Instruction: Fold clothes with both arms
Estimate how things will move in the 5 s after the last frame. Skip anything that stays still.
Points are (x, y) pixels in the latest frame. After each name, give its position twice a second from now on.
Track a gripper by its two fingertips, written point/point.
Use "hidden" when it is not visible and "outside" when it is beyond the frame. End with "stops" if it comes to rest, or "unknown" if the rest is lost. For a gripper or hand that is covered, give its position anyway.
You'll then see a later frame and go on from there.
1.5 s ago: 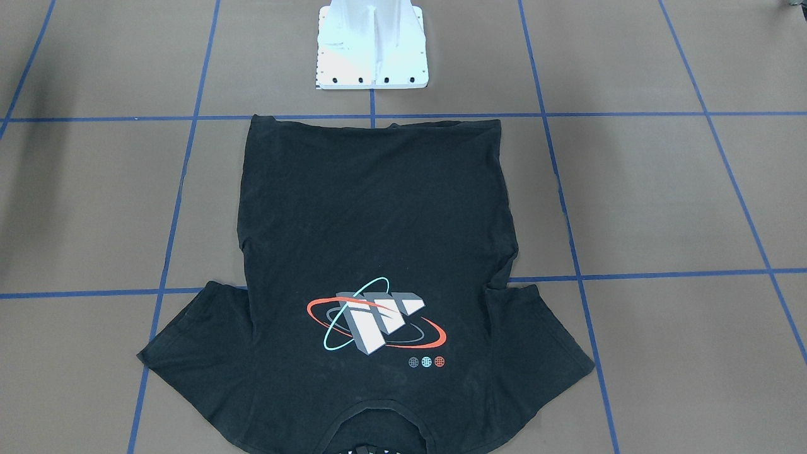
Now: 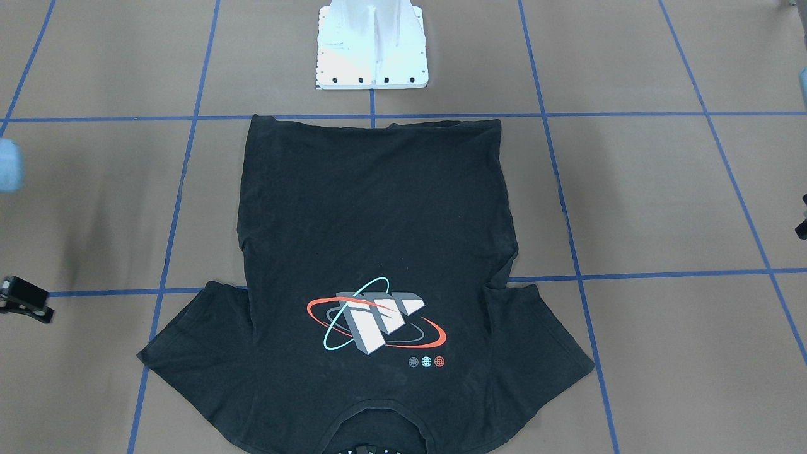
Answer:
black printed T-shirt: (371, 300) (371, 300) (371, 300) (371, 300) (371, 300) (371, 300) (373, 299) (378, 298) (383, 297) stops
robot's left gripper: outside/(801, 236) outside/(791, 242) outside/(789, 243) outside/(786, 243) stops
robot's right gripper: (48, 317)/outside (133, 351)/(82, 357) (157, 355)/(112, 362) (156, 356)/(131, 360) (157, 357)/(131, 361) (153, 360)/(142, 362) (149, 364)/(148, 364) (188, 372)/(187, 372) (258, 371)/(258, 371) (304, 363)/(303, 363) (320, 354)/(319, 353)

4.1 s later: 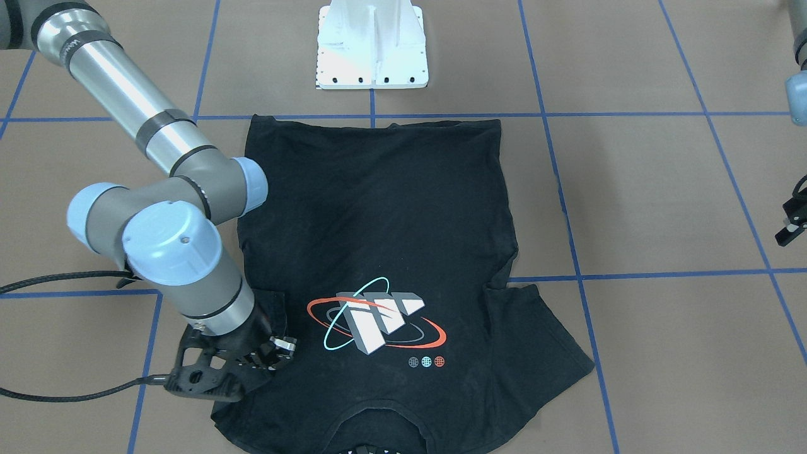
robot's left gripper: outside/(780, 243) outside/(780, 243) outside/(780, 243) outside/(758, 245) (730, 294)/(679, 273) (680, 347)/(631, 337) (638, 371)/(590, 367) (627, 376)/(582, 374) (620, 384)/(578, 382) (612, 383)/(577, 379) (606, 375)/(575, 372)
robot's right gripper: (271, 371)/(271, 371) (311, 358)/(311, 358) (322, 353)/(321, 353) (347, 353)/(305, 348) (324, 332)/(267, 330) (214, 295)/(155, 301) (157, 278)/(97, 286) stops

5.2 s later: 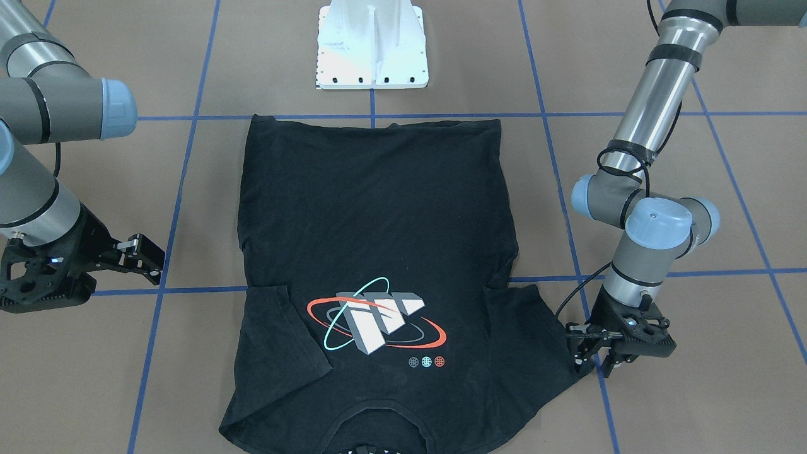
black printed T-shirt: (387, 295) (387, 295) (387, 295) (387, 295) (383, 294) (377, 293) (372, 291) stops
robot's left gripper: (603, 375)/(576, 372) (598, 374)/(579, 372) (593, 374)/(582, 373) (585, 372)/(585, 372) (566, 374)/(565, 374) (485, 362)/(485, 362) (430, 342)/(429, 342) (422, 338)/(421, 338) (440, 331)/(403, 331) (483, 283)/(437, 277) (525, 230)/(484, 221)
robot's right gripper: (158, 280)/(98, 288) (159, 280)/(99, 288) (159, 280)/(100, 288) (160, 280)/(101, 288) (160, 281)/(101, 288) (160, 281)/(101, 288) (160, 281)/(101, 288) (159, 281)/(100, 289) (161, 281)/(102, 288) (183, 255)/(127, 259) (213, 184)/(163, 186)

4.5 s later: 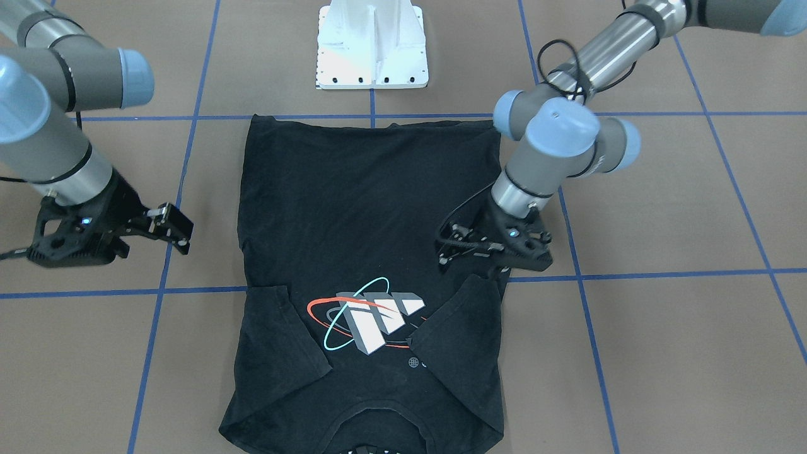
robot's left gripper: (487, 278)/(442, 271) (527, 226)/(486, 217) (529, 169)/(492, 158) (518, 140)/(486, 128) (510, 131)/(481, 120) (505, 132)/(482, 123) (503, 132)/(482, 125) (495, 130)/(485, 126) (494, 129)/(486, 125) (489, 124)/(489, 124) (486, 120)/(486, 120)
robot's right gripper: (186, 250)/(131, 253) (216, 179)/(167, 180) (230, 132)/(187, 135) (240, 123)/(198, 126) (241, 122)/(199, 125) (241, 122)/(199, 124) (242, 121)/(200, 124) (242, 121)/(200, 124) (242, 121)/(200, 124) (245, 123)/(203, 125) (251, 128)/(210, 127)

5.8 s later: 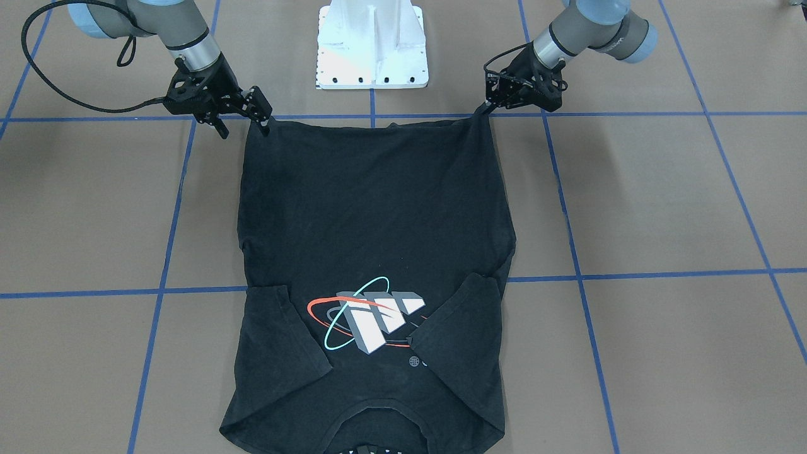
black printed T-shirt: (371, 289) (371, 289) (371, 289) (371, 289) (371, 289) (371, 289) (371, 289) (372, 284) (374, 271) (374, 245) (374, 214)
robot's left gripper: (482, 114)/(481, 113) (481, 113)/(481, 112) (481, 112)/(480, 112) (482, 112)/(481, 112) (482, 112)/(481, 112) (482, 112)/(481, 112) (481, 111)/(481, 111) (481, 111)/(481, 111) (483, 89)/(482, 89) (488, 45)/(488, 44) (502, 16)/(501, 15)
robot's right gripper: (266, 136)/(229, 138) (270, 133)/(239, 132) (264, 126)/(237, 125) (266, 119)/(246, 118) (260, 118)/(254, 118) (260, 118)/(251, 118) (260, 117)/(254, 117) (256, 116)/(256, 116) (251, 98)/(251, 98) (248, 40)/(248, 40) outside

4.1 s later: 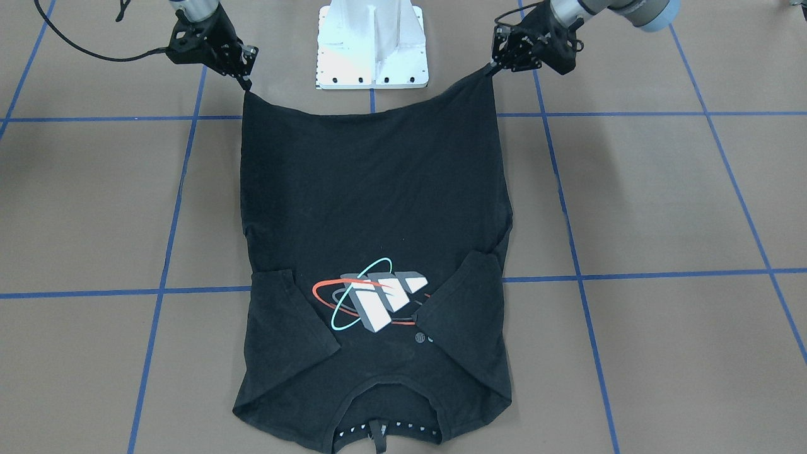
black printed T-shirt: (375, 267) (374, 237) (373, 206) (373, 200) (372, 215) (372, 230) (371, 247) (371, 252) (371, 255) stops
robot's left gripper: (485, 76)/(484, 76) (491, 35)/(491, 35) (499, 17)/(499, 17) (483, 66)/(483, 66) (495, 109)/(494, 109) (502, 139)/(502, 139) (501, 196)/(501, 196) (513, 240)/(513, 240) (516, 276)/(515, 276) (518, 310)/(518, 310) (511, 319)/(511, 319)
robot's right gripper: (249, 89)/(249, 89) (251, 20)/(251, 20) outside (247, 46)/(247, 46) (228, 90)/(228, 90) (205, 120)/(205, 120) (217, 169)/(217, 169) (217, 213)/(217, 213) (215, 244)/(215, 244) (213, 271)/(213, 271) (211, 282)/(211, 282)

